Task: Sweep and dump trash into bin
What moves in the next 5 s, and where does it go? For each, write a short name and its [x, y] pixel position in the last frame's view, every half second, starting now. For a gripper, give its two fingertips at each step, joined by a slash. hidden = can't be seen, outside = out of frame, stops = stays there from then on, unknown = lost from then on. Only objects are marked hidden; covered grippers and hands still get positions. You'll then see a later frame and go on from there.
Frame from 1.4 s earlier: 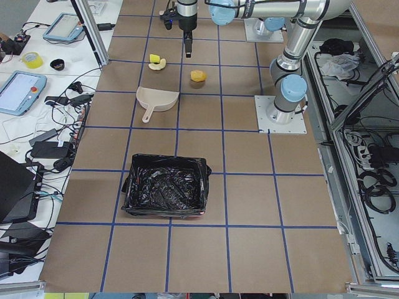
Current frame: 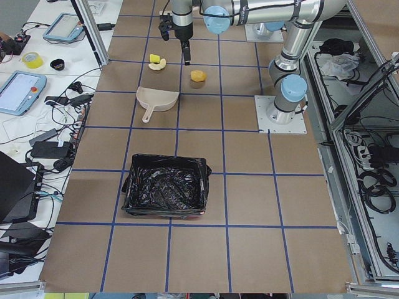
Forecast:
left gripper: [188, 65]/[186, 59] [176, 73]/[182, 71] [164, 80]/[178, 83] [152, 89]/[171, 93] [140, 98]/[160, 100] [134, 106]/[154, 107] [137, 111]/[156, 112] [141, 116]/[159, 116] [142, 115]/[156, 115] [142, 114]/[153, 114] [142, 111]/[150, 112]

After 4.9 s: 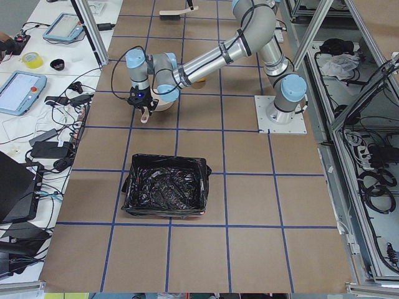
beige dustpan: [155, 102] [154, 96] [153, 91] [152, 85] [151, 84] [148, 81] [144, 78] [148, 77] [152, 77] [156, 77] [158, 76]
left gripper: [143, 113]/[150, 114] [141, 106]/[149, 107] [140, 99]/[148, 99] [138, 92]/[147, 92] [139, 89]/[148, 89] [138, 86]/[146, 86] [136, 83]/[144, 83] [139, 83]/[147, 83] [143, 83]/[151, 83] [147, 83]/[155, 83] [147, 82]/[155, 82]
right gripper: [193, 11]/[191, 7] [192, 12]/[191, 8] [192, 13]/[191, 8] [192, 14]/[191, 9] [192, 13]/[191, 9] [190, 15]/[189, 11] [186, 19]/[185, 15] [185, 26]/[184, 22] [184, 33]/[183, 29] [183, 40]/[182, 36] [184, 50]/[183, 46]

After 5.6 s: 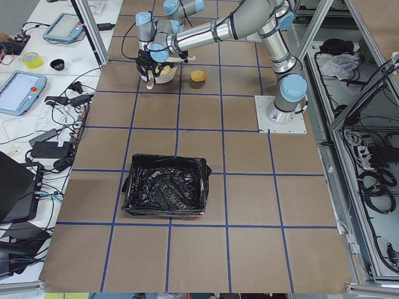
beige dustpan: [158, 74] [158, 71] [156, 68] [152, 65] [151, 64] [166, 75] [177, 84] [183, 93] [188, 99] [190, 94] [190, 91]
beige brush with black bristles: [174, 60] [175, 59] [176, 59] hidden hidden hidden hidden hidden [215, 53] hidden hidden
yellow sponge: [158, 69] [157, 68] [156, 67] hidden hidden hidden [174, 82] [181, 90] [187, 96] [188, 92] [189, 89]
pale curved peel: [164, 71] [164, 69] [165, 67] hidden hidden hidden [179, 83] [185, 92] [190, 97] [191, 93] [192, 90]
left gripper: [147, 80]/[155, 80] [146, 78]/[154, 79] [145, 77]/[153, 78] [143, 76]/[150, 77] [142, 77]/[149, 78] [154, 86]/[162, 87] [165, 95]/[173, 96] [175, 103]/[183, 103] [183, 108]/[191, 108] [186, 103]/[194, 103] [187, 99]/[195, 99]
right gripper: [186, 62]/[185, 58] [188, 61]/[187, 57] [190, 56]/[189, 52] [194, 43]/[193, 39] [199, 32]/[197, 28] [208, 35]/[207, 32] [216, 41]/[215, 37] [222, 49]/[221, 45] [227, 56]/[226, 52] [226, 61]/[225, 57] [225, 66]/[224, 62]

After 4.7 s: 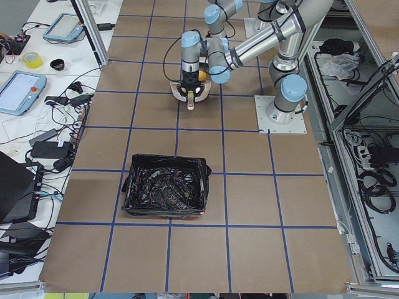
beige dustpan: [190, 92] [190, 89] [190, 87] [190, 84] [187, 80] [180, 73] [174, 75] [169, 86] [164, 98] [162, 111] [164, 129]
beige brush with black bristles: hidden hidden hidden [211, 74] [209, 67] [203, 47] [195, 33] [184, 26] [173, 19] [166, 13] [167, 12]
pale curved peel: [191, 91] [192, 89] [192, 87] [192, 85] hidden hidden hidden hidden hidden [171, 109] [173, 127]
orange bread roll: [198, 76] hidden hidden hidden hidden hidden hidden hidden hidden [164, 101] [165, 119]
left gripper: [187, 100]/[195, 100] [187, 98]/[195, 98] [187, 96]/[195, 96] [186, 93]/[194, 93] [183, 89]/[191, 89] [176, 86]/[184, 86] [170, 90]/[178, 90] [165, 104]/[173, 104] [160, 119]/[169, 119] [157, 136]/[166, 136] [157, 158]/[166, 158]
right gripper: [226, 64]/[224, 59] [225, 68]/[224, 64] [224, 73]/[223, 69] [224, 76]/[223, 72] [223, 70]/[222, 66] [215, 49]/[214, 45] [207, 34]/[206, 30] [198, 26]/[197, 22] [188, 19]/[187, 15] [182, 14]/[181, 10] [183, 13]/[181, 9]

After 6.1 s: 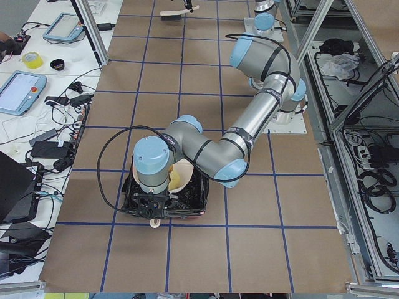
beige dustpan: [163, 179] [161, 185] [159, 191] [160, 194] [163, 194] [159, 180] [149, 155] [143, 133] [138, 120] [135, 110] [141, 107]
yellow sponge: hidden hidden [155, 176] hidden hidden hidden [147, 182] stops
pale curved peel: [173, 181] [170, 181] [167, 181] [170, 181] [180, 181] [184, 181] stops
orange bread roll: [163, 168] [160, 169] [157, 170] [155, 170] [153, 171] stops
left gripper: [150, 215]/[161, 215] [143, 210]/[155, 210] [136, 205]/[148, 206] [133, 202]/[146, 203] [135, 200]/[149, 201] [130, 187]/[144, 188] [120, 164]/[134, 165] [117, 146]/[128, 147] [118, 134]/[128, 135] [121, 125]/[130, 126] [128, 121]/[137, 121]
right gripper: [192, 12]/[190, 8] [191, 13]/[189, 8] [190, 13]/[188, 9] [188, 12]/[186, 7] [184, 7]/[182, 3] outside outside outside outside outside outside

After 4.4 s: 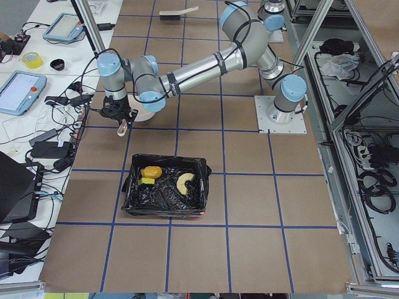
beige dustpan: [134, 110] [140, 107] [146, 104] [152, 101] [155, 100] stops
left gripper: [120, 126]/[129, 126] [127, 121]/[136, 122] [135, 117]/[143, 117] [141, 113]/[149, 114] [146, 112]/[153, 112] [147, 112]/[154, 113] [147, 112]/[155, 113] [145, 112]/[156, 113] [137, 110]/[156, 111] [129, 100]/[149, 104] [121, 89]/[142, 97]

